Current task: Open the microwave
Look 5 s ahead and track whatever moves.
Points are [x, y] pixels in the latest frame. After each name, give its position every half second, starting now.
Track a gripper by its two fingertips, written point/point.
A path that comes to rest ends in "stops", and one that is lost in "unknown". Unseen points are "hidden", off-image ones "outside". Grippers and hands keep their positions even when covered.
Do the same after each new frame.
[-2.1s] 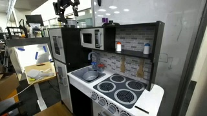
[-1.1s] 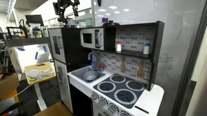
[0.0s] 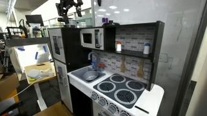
gripper: [79, 17]/[67, 23] [80, 23]/[69, 26] [80, 25]/[70, 27] [80, 25]/[70, 27] [80, 25]/[70, 27] [80, 25]/[70, 27] [80, 25]/[70, 27] [80, 25]/[70, 27] [83, 23]/[74, 24] [86, 29]/[79, 26] [87, 32]/[83, 27]

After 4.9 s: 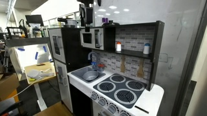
gripper: [87, 32]/[83, 27] [88, 36]/[87, 28] [91, 37]/[91, 29] [94, 40]/[96, 31] [94, 41]/[97, 32] [94, 41]/[97, 32] [94, 41]/[97, 31] [96, 45]/[103, 34] [94, 44]/[102, 33] [95, 44]/[105, 34] [96, 44]/[106, 35]

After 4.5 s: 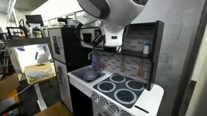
gripper: [95, 44]/[105, 34] [96, 44]/[106, 35] [96, 43]/[106, 35] [95, 42]/[106, 35] [95, 42]/[106, 35] [95, 42]/[106, 35] [95, 42]/[106, 35] [94, 43]/[105, 36] [91, 44]/[102, 38] [90, 46]/[101, 40] [90, 46]/[101, 41]

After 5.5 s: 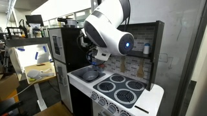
gripper: [89, 45]/[100, 40] [87, 45]/[98, 39] [85, 45]/[96, 39] [83, 45]/[94, 39] [81, 45]/[93, 39] [78, 45]/[90, 40] [75, 45]/[87, 40] [72, 46]/[85, 41] [71, 56]/[86, 51] [73, 52]/[88, 46] [77, 42]/[91, 34]

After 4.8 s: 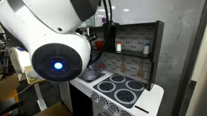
silver microwave door: hidden hidden hidden [79, 41] [79, 41] [78, 41] [77, 41] [75, 41] [73, 40] [71, 40] [69, 40]
gripper: [76, 45]/[90, 38] [78, 40]/[91, 32] [81, 41]/[93, 33] [85, 42]/[96, 35] [84, 42]/[95, 35] [78, 42]/[90, 36] [76, 43]/[87, 36] [71, 43]/[82, 37] [67, 43]/[79, 37] [63, 45]/[74, 39] [58, 47]/[69, 41]

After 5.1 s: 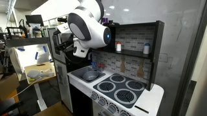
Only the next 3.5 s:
silver microwave door: [69, 40] [67, 40] [66, 40] stops
gripper: [58, 47]/[69, 41] [53, 47]/[64, 42] [51, 46]/[61, 40] [49, 45]/[59, 40] [52, 46]/[62, 40] [58, 48]/[68, 41] [62, 47]/[70, 40] [54, 51]/[62, 46]

